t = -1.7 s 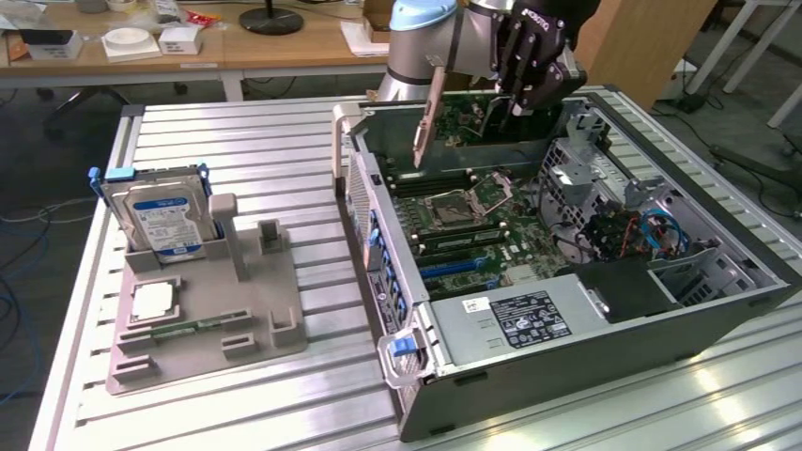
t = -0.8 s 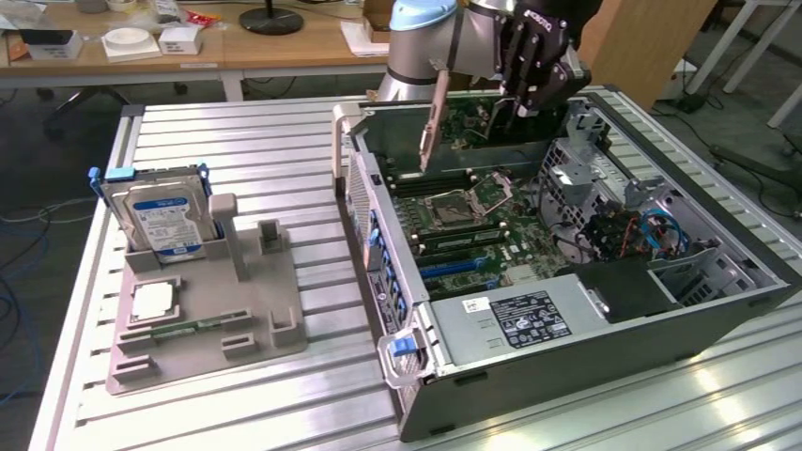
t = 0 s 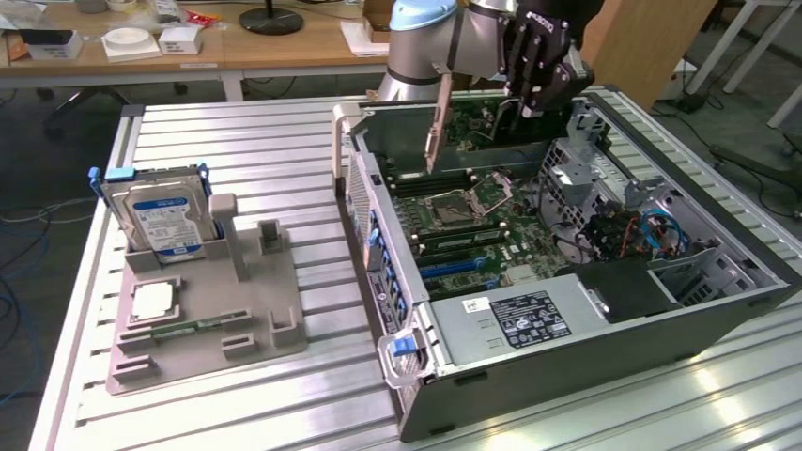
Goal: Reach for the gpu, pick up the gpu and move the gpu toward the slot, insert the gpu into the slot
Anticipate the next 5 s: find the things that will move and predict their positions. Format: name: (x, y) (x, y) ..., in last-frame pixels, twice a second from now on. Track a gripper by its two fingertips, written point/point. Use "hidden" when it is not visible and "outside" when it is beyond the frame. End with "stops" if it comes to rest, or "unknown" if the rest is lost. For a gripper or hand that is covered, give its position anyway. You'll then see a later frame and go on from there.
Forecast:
green graphics card: (499, 123) (498, 125) (497, 127) (496, 129) (496, 134) (495, 139) (492, 144) (491, 148) (489, 151) (487, 154) (483, 157)
gripper: (509, 126)/(517, 135) (511, 126)/(517, 136) (510, 128)/(517, 137) (509, 133)/(515, 142) (508, 137)/(515, 146) (506, 143)/(513, 152) (504, 147)/(511, 157) (501, 151)/(508, 160) (500, 154)/(507, 164) (498, 156)/(504, 166) (493, 158)/(499, 168)

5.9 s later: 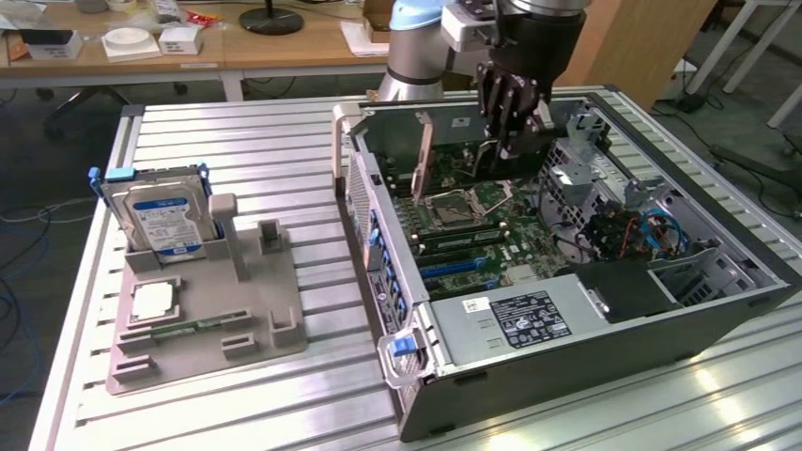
green graphics card: (480, 163) (480, 164) (478, 166) (477, 168) (477, 169) (477, 171) (476, 173) (475, 175) stops
gripper: (490, 163)/(497, 173) (490, 166)/(496, 175) (489, 168)/(495, 177) (488, 169)/(494, 179) (488, 171)/(494, 180) (488, 173)/(494, 182) (486, 175)/(492, 184) (483, 177)/(489, 186) stops

